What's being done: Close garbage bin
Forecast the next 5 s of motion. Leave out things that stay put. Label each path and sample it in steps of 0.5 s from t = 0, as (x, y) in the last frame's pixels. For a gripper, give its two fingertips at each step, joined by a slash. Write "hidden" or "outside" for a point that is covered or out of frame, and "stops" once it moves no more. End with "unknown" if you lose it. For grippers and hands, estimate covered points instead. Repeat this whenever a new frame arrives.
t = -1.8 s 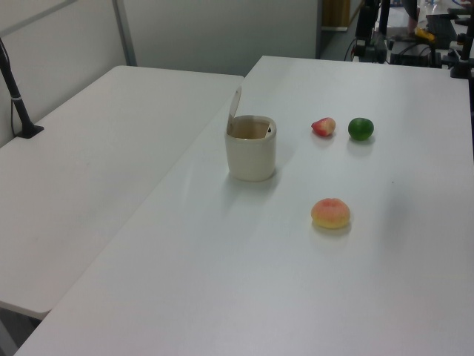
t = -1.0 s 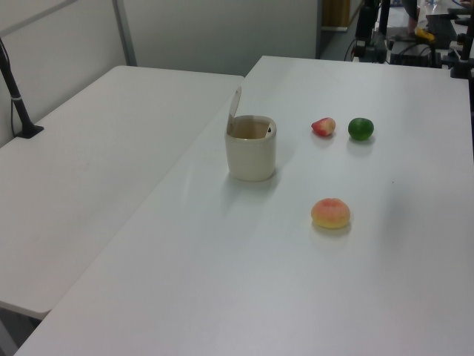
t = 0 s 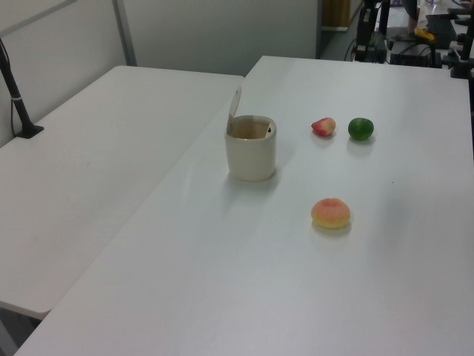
cream garbage bin lid: (234, 111) (234, 111) (234, 111) (234, 111) (234, 111) (234, 111) (234, 111) (236, 111) (238, 112) (243, 116) (247, 123)
gripper: (360, 59)/(359, 61) (353, 60)/(352, 60) (314, 61)/(314, 62) (276, 58)/(276, 58) (249, 66)/(249, 66) (235, 73)/(235, 73) (229, 82)/(228, 82) (230, 88)/(230, 88) (236, 98)/(235, 98) (244, 108)/(244, 108) (251, 118)/(251, 118)

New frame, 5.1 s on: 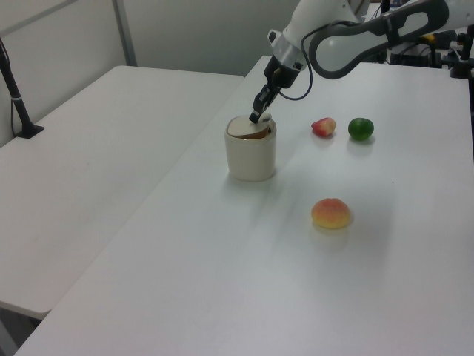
gripper: (253, 120)/(253, 120) (257, 126)/(257, 126) (257, 127)/(257, 127) (257, 126)/(257, 126) (272, 111)/(270, 113) (310, 77)/(299, 86) (360, 48)/(352, 56) (387, 29)/(378, 37) (370, 36)/(360, 44) (357, 47)/(349, 57) (357, 47)/(349, 57)

